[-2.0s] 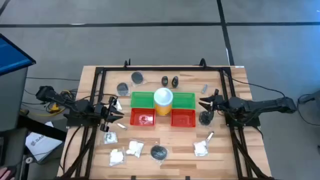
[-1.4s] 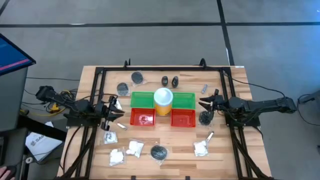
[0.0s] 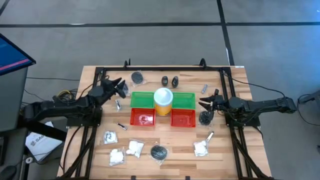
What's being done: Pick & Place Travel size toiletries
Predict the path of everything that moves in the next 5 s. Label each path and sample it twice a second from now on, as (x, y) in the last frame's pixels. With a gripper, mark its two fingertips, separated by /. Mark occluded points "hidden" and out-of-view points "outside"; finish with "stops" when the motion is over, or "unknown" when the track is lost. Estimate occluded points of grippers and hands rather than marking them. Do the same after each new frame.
black round item in clear bag: (123, 89) (123, 89) (123, 89) (123, 89) (123, 89) (123, 89) (123, 89) (122, 89) (120, 89) (123, 92) (133, 96)
robot's left gripper: (122, 78)/(125, 80) (120, 75)/(122, 75) (122, 77)/(125, 78) (120, 77)/(125, 79) (123, 80)/(127, 82) (125, 79)/(129, 81) (126, 83)/(130, 86) (126, 84)/(128, 87) (125, 86)/(125, 86) (129, 86)/(129, 86) (143, 89)/(143, 89)

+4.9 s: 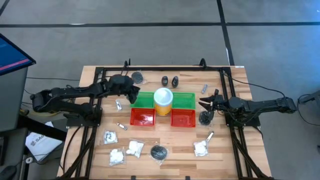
black round item in clear bag: (131, 96) (139, 98) (141, 99) stops
robot's left gripper: (140, 89)/(140, 89) (147, 89)/(147, 89) (148, 89)/(148, 89) (147, 88)/(149, 90) (140, 80)/(143, 82) (134, 77)/(137, 78) (130, 77)/(134, 78) (127, 76)/(132, 77) (128, 76)/(133, 76) (130, 79)/(135, 79) (131, 79)/(136, 80)

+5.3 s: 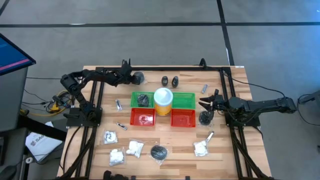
black round item in clear bag: (139, 78) (140, 79) (141, 79) (144, 84) (146, 92) (145, 97) stops
robot's left gripper: (133, 80)/(135, 80) (134, 80)/(134, 80) (135, 77)/(135, 77) (140, 82)/(140, 82) (141, 92)/(141, 92) (140, 98)/(140, 98) (138, 97)/(140, 100) (133, 94)/(136, 97) (124, 98)/(128, 100) (118, 101)/(122, 103) (116, 104)/(120, 105)

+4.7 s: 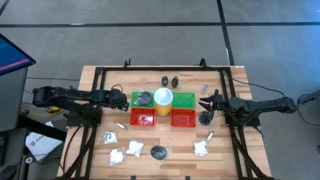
silver nail clipper: (118, 105) hidden hidden (118, 105) (118, 105) (118, 106) (119, 107) (129, 109) (138, 111) (143, 113) (145, 114)
robot's left gripper: (117, 103)/(121, 104) (116, 103)/(120, 104) (115, 102)/(121, 103) (113, 101)/(120, 101) (114, 101)/(121, 101) (116, 102)/(118, 102) (119, 103)/(120, 103) (126, 106)/(127, 106) (140, 111)/(140, 112) (145, 113)/(146, 115) (146, 113)/(146, 115)

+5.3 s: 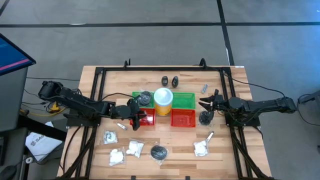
robot's left gripper: (146, 113)/(146, 115) (145, 112)/(146, 116) (145, 117)/(146, 123) (136, 125)/(136, 130) (125, 129)/(125, 133) (125, 128)/(124, 133) (125, 126)/(125, 131) (125, 126)/(124, 130) (124, 126)/(123, 131) (123, 127)/(123, 128) (123, 125)/(123, 126)

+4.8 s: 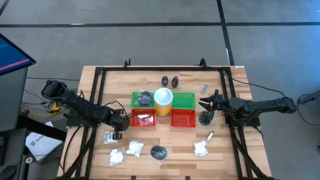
silver nail clipper: hidden (123, 125) (131, 122) (142, 116) (145, 116) (145, 117) (144, 120) stops
robot's left gripper: (123, 127)/(123, 128) (124, 124)/(124, 125) (131, 119)/(132, 120) (141, 114)/(141, 115) (144, 112)/(145, 114) (144, 112)/(145, 114) stops
robot's right gripper: (198, 102)/(199, 99) (198, 102)/(199, 99) (198, 102)/(199, 99) (198, 102)/(199, 99) (198, 102)/(199, 99) (198, 102)/(199, 99) (199, 99)/(200, 96) (206, 89)/(208, 87) (209, 85)/(212, 85) (207, 87)/(210, 87) (202, 89)/(208, 89)

